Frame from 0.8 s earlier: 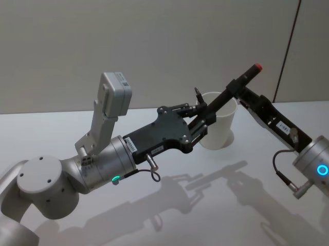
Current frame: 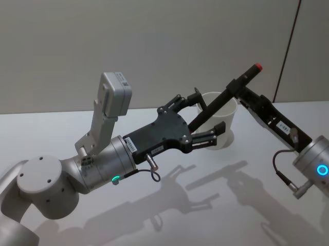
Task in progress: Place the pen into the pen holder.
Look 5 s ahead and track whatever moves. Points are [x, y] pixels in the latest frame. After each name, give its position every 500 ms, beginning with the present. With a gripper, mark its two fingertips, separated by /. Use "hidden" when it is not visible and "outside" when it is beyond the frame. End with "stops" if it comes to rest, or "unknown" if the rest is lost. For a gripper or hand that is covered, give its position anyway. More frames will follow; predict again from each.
black marker with red ends: [224, 97] [232, 90] [243, 81] [254, 73] [259, 68] [253, 68] [244, 77] [235, 95] [225, 112] [219, 123] [219, 123]
robot's right gripper: [233, 83]/[235, 86] [239, 76]/[242, 78] [258, 65]/[263, 66] [266, 58]/[270, 59] [263, 56]/[267, 56] [255, 58]/[260, 57] [245, 63]/[250, 61] [236, 71]/[241, 70] [230, 79]/[236, 77] [222, 83]/[239, 77] [224, 82]/[248, 75]

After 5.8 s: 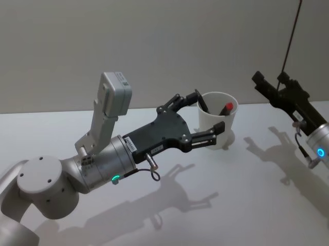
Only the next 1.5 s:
robot's left gripper: [197, 98]/[223, 126] [182, 95]/[210, 119] [163, 91]/[193, 111] [143, 88]/[176, 105]
robot's right gripper: [256, 74]/[281, 73] [251, 90]/[279, 86] [250, 107]/[283, 98] [253, 114]/[288, 103]

